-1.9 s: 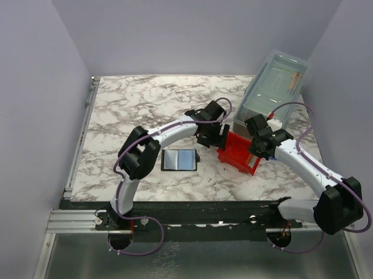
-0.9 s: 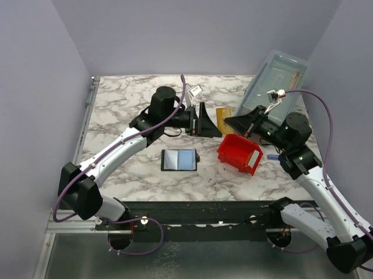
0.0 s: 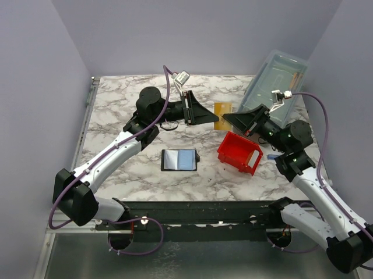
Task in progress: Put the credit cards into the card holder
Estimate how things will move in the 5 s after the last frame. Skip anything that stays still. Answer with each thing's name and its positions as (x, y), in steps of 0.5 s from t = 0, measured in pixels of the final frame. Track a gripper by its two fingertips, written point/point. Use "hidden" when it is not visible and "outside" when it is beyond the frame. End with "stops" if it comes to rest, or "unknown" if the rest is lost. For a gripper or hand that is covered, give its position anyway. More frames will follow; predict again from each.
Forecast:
gold credit card: (223, 116) (218, 116) (215, 115) (214, 114) (199, 121) (171, 140) (169, 157) (173, 161) (176, 159) stops
robot's left gripper: (217, 117)/(218, 117) (212, 118)/(212, 118) (209, 117)/(210, 117) (209, 115)/(211, 114) (205, 118)/(205, 118) (165, 144)/(165, 144) (169, 156)/(169, 156) (172, 160)/(173, 160) (174, 155)/(174, 155) (176, 158)/(176, 158) (176, 159)/(176, 159)
robot's right gripper: (225, 114)/(225, 114) (220, 114)/(220, 114) (217, 113)/(217, 113) (214, 113)/(214, 113) (213, 115)/(214, 116) (188, 143)/(199, 144) (194, 154)/(206, 154) (204, 154)/(205, 154) (206, 152)/(207, 152) stops

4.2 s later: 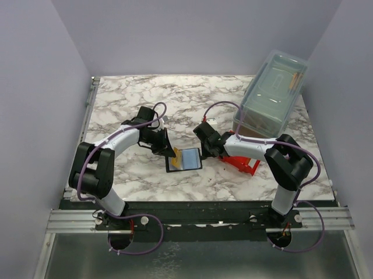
gold credit card: (177, 158) (177, 160) (178, 161) (179, 162) (180, 159) (182, 158) (182, 159) (182, 159) (183, 159) (186, 160) (187, 160)
robot's left gripper: (175, 156)/(175, 155) (176, 159)/(176, 159) (177, 159)/(177, 159) (177, 160)/(177, 160) (178, 156)/(178, 156) (179, 157)/(179, 157) (179, 157)/(179, 157) (179, 157)/(179, 157) (179, 158)/(179, 157) (182, 160)/(186, 158) (183, 161)/(190, 158)
robot's right gripper: (207, 152)/(207, 152) (207, 152)/(207, 152) (206, 152)/(207, 152) (206, 152)/(207, 152) (206, 152)/(207, 152) (206, 152)/(206, 152) (200, 152)/(209, 151) (190, 150)/(196, 149) (195, 157)/(196, 157) stops

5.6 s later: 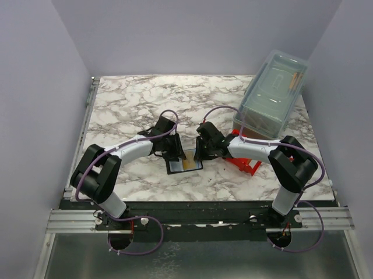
gold credit card: (189, 160) (192, 160) (192, 160) (191, 160) (190, 159) (188, 160) (185, 160) (181, 162) stops
robot's left gripper: (179, 160)/(185, 158) (186, 160)/(190, 158) (181, 158)/(185, 157) (185, 160)/(185, 160) (184, 162)/(185, 161) (184, 162)/(185, 161) (164, 146)/(174, 143) (161, 134)/(178, 129) (190, 137)/(207, 137) (195, 139)/(212, 143) (195, 139)/(212, 143)
robot's right gripper: (195, 159)/(198, 159) (195, 159)/(197, 159) (194, 156)/(200, 156) (195, 158)/(200, 158) (193, 159)/(198, 159) (189, 159)/(192, 160) (174, 159)/(180, 159) (192, 150)/(204, 150) (250, 154)/(267, 166) (251, 156)/(268, 165) (253, 159)/(265, 166)

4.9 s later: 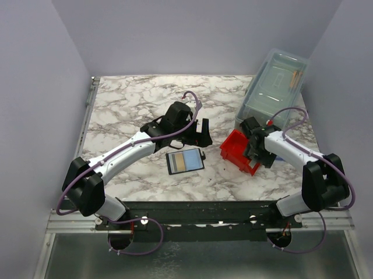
gold credit card: (250, 159) (251, 160) (251, 161) (253, 161) (253, 160) (253, 160) (253, 161) (254, 162) stops
red plastic bin: (242, 153) (243, 153) (243, 154) (245, 154) (245, 155) (245, 155) (246, 155) (246, 156) (246, 156) (247, 156) (249, 158)
robot's right gripper: (252, 158)/(266, 166) (254, 159)/(265, 165) (255, 159)/(263, 164) (258, 160)/(261, 162) (258, 159)/(260, 160) (259, 159)/(259, 160) (258, 160)/(259, 161) (259, 163)/(260, 163) stops

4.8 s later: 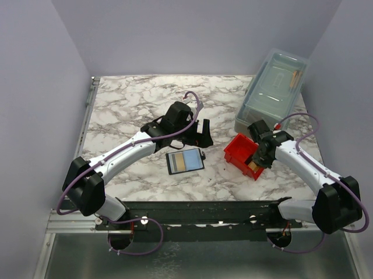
gold credit card: (255, 164) (259, 165) (258, 160) (214, 147) (189, 145) (187, 155) (188, 157) (188, 158) (188, 159) (186, 159) (185, 159)
red plastic bin: (247, 156) (253, 162) stops
robot's left gripper: (196, 139)/(212, 144) (196, 140)/(213, 144) (195, 140)/(212, 144) (156, 156)/(173, 150) (157, 163)/(172, 157) (157, 164)/(171, 158) (158, 164)/(170, 158) (161, 163)/(170, 159) (164, 164)/(172, 160) stops
robot's right gripper: (260, 165)/(261, 165) (261, 164)/(261, 164) (260, 153)/(260, 153) (220, 133)/(220, 133) (191, 144)/(191, 144) (189, 154)/(189, 154) (191, 159)/(191, 159) (190, 159)/(190, 159) (189, 158)/(189, 158) (188, 158)/(188, 158) (186, 159)/(186, 159)

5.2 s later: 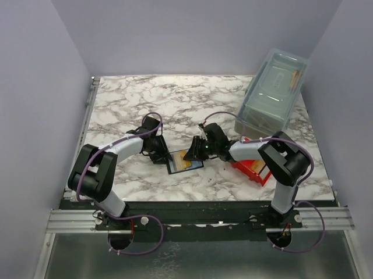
gold credit card: (185, 159) (182, 160) (182, 160) (180, 161) (179, 162) (178, 162) (178, 162) (176, 162) (174, 162) (167, 161) (166, 161)
black card holder with clear sleeves: (185, 160) (185, 160) (185, 160) (185, 161) (185, 161) (185, 161) (185, 161) (184, 161) (183, 161) (176, 160) (174, 160)
robot's left gripper: (166, 163)/(171, 159) (166, 163)/(169, 161) (166, 163)/(169, 161) (167, 163)/(169, 161) (156, 164)/(169, 158) (156, 156)/(173, 150) (161, 164)/(175, 159) (163, 163)/(177, 157) (163, 163)/(176, 157) (162, 145)/(178, 140) (169, 141)/(186, 137)
robot's right gripper: (184, 158)/(186, 158) (178, 160)/(184, 159) (178, 161)/(185, 161) (177, 163)/(182, 163) (181, 158)/(189, 157) (188, 156)/(199, 155) (192, 163)/(196, 163) (190, 158)/(195, 158) (191, 162)/(200, 162) (179, 156)/(188, 158) (202, 144)/(217, 146)

